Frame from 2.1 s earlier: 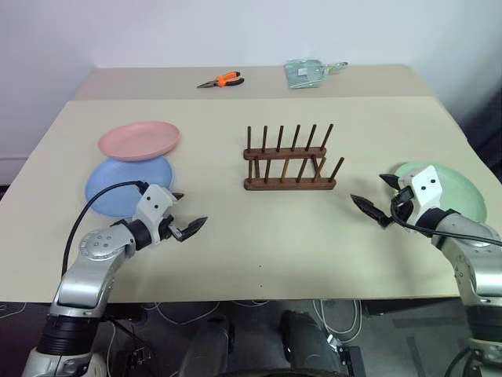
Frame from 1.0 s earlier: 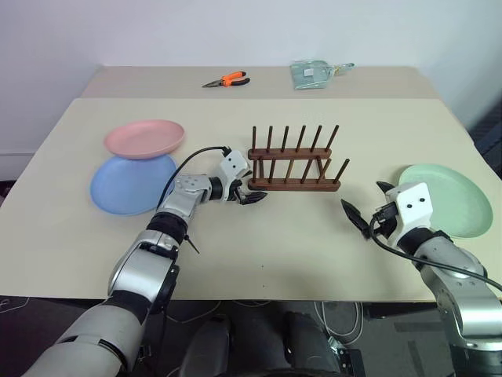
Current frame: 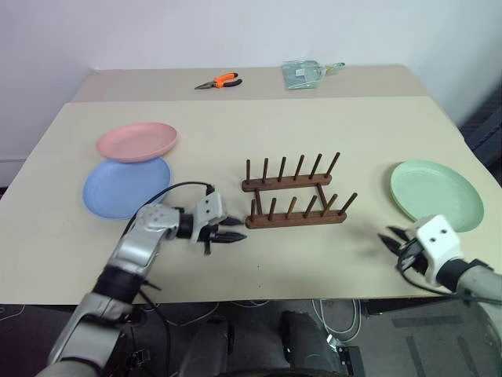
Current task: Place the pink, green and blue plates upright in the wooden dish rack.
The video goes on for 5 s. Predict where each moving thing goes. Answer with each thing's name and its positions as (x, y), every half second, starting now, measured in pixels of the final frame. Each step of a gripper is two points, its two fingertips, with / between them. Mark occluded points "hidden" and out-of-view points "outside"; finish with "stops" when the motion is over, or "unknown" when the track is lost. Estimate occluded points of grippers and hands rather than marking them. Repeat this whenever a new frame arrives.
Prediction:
wooden dish rack: (294, 197) (300, 186) (296, 176) (295, 172) stops
pink plate: (137, 141) (147, 141) (143, 141) (142, 140) (145, 128) (190, 79) (285, 70) (309, 82) (364, 87) (362, 107) (356, 115)
left gripper: (244, 222)/(247, 236) (267, 212)/(271, 216) (219, 185)/(222, 186) (165, 163)/(168, 161) (129, 139)/(131, 134) (176, 109)/(176, 104) (261, 95)/(263, 90) (241, 124)/(252, 129) (206, 172)/(229, 194) (218, 186)/(238, 211) (221, 192)/(239, 218)
right gripper: (387, 227)/(377, 234) (335, 210)/(329, 213) (328, 197)/(317, 207) (321, 190)/(303, 209) (319, 179)/(294, 205) (324, 146)/(301, 170) (287, 118)/(284, 115) (313, 119)/(309, 117) (349, 119)/(343, 120) (351, 135)/(345, 136) (354, 136)/(342, 139)

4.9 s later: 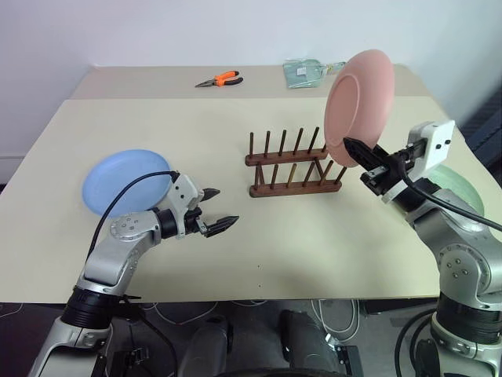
pink plate: (359, 108) (344, 140) (362, 143) (364, 143) (366, 144) (369, 145) (366, 144) (365, 144) stops
green plate: (438, 197) (438, 197) (439, 197) (454, 195) hidden (315, 79) (313, 117) (309, 141) stops
blue plate: (128, 183) (128, 183) (129, 183) (130, 182) (132, 181) (135, 180) (132, 181) (132, 181) (132, 181) (172, 129) (197, 108)
left gripper: (220, 191)/(239, 217) (222, 195)/(240, 221) (234, 203)/(250, 230) (243, 207)/(259, 236) (238, 208)/(253, 236) (235, 209)/(251, 238) (238, 207)/(253, 236) (177, 162)/(205, 174) (97, 188)/(99, 185) (132, 135)/(131, 130) (153, 105)/(152, 100)
right gripper: (350, 137)/(344, 138) (369, 131)/(338, 145) (431, 192)/(395, 212) (416, 214)/(411, 218) (471, 41)/(460, 42) (321, 69)/(313, 70) (316, 98)/(309, 98) (374, 36)/(329, 56) (264, 109)/(239, 156) (230, 135)/(220, 183) (205, 152)/(208, 168)

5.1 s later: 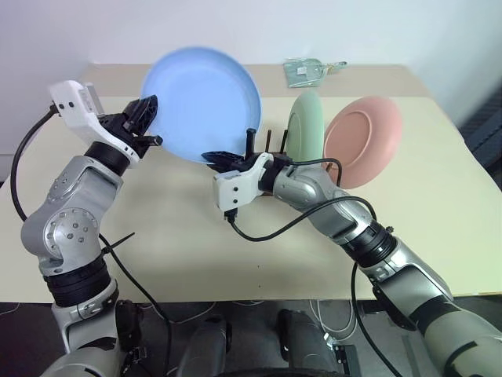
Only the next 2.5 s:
blue plate: (201, 105) (228, 103) (257, 106) (263, 125) (270, 143) (269, 141)
left gripper: (156, 101)/(155, 95) (162, 128)/(173, 131) (187, 179)/(207, 191) (195, 182)/(215, 195) (207, 186)/(226, 201) (219, 189)/(236, 205)
right gripper: (201, 155)/(206, 163) (226, 127)/(224, 132) (256, 99)/(246, 99) (269, 85)/(246, 85) (354, 58)/(334, 73) (414, 122)/(409, 127)

